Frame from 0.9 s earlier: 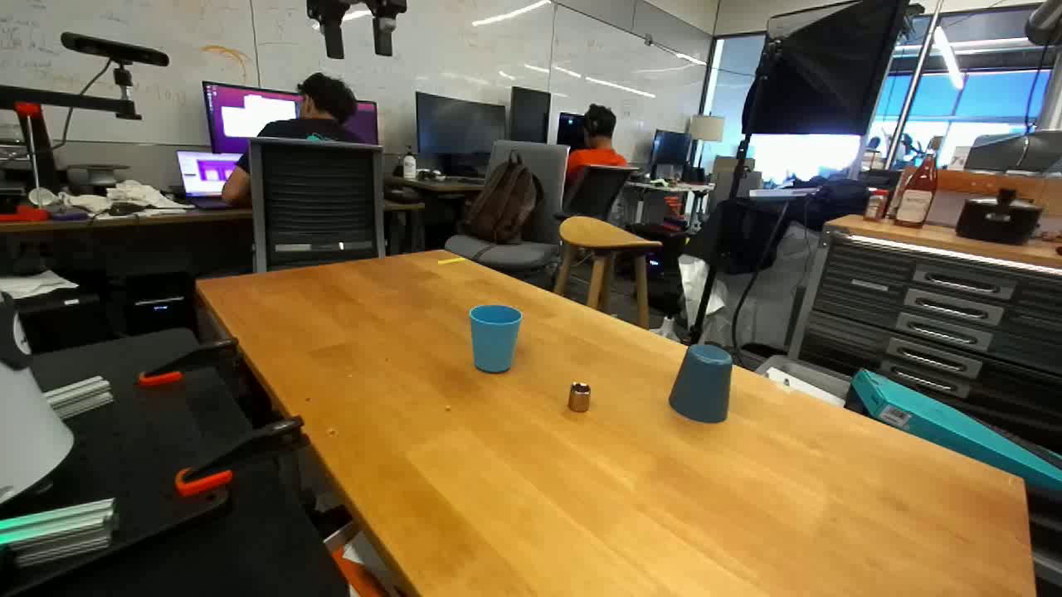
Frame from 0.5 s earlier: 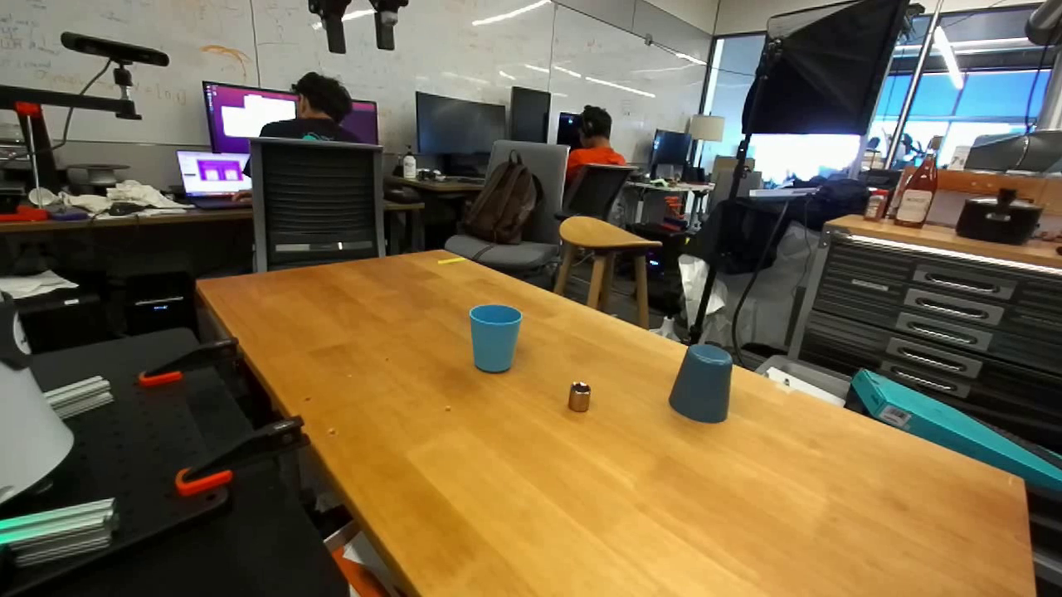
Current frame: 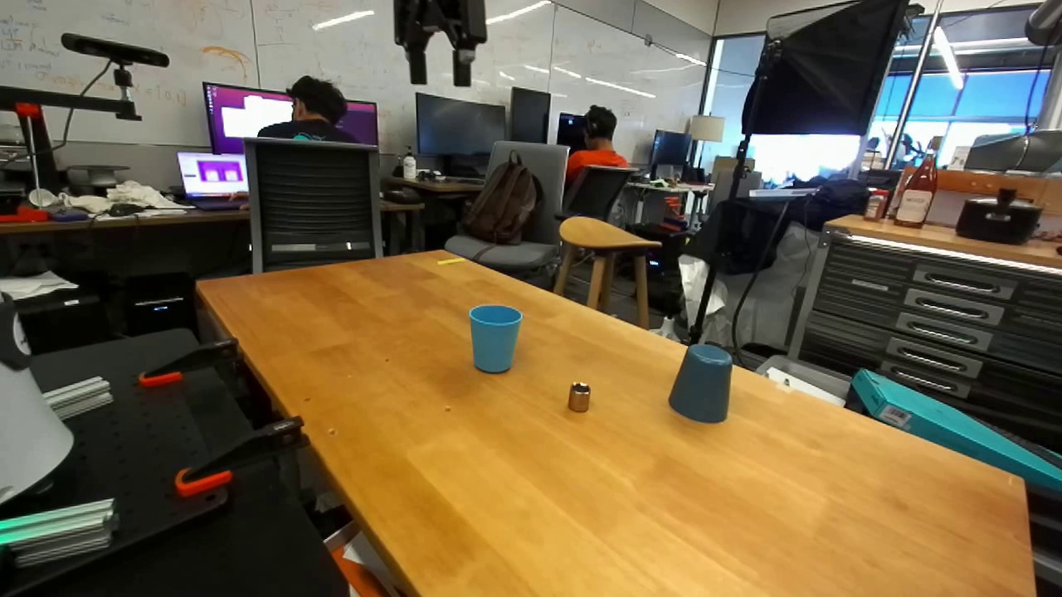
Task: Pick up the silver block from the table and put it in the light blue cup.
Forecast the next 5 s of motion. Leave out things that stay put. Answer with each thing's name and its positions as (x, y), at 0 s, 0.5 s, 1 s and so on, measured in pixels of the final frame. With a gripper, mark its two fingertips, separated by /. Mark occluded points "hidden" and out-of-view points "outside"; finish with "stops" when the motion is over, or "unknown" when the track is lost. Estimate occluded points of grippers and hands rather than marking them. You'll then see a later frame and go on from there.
small silver block: (579, 396) (579, 396) (579, 396) (579, 396) (578, 397) (576, 375) (558, 314) (513, 261) (500, 291) (501, 317) hidden
gripper: (464, 86)/(423, 85) (568, 224)/(531, 209) (606, 362)/(576, 331) (598, 393)/(576, 358) (586, 408)/(572, 376) (578, 414)/(574, 400) (562, 319)/(557, 307) (508, 268)/(503, 257) (501, 301)/(498, 288) (500, 326)/(498, 313) (500, 323)/(498, 312)

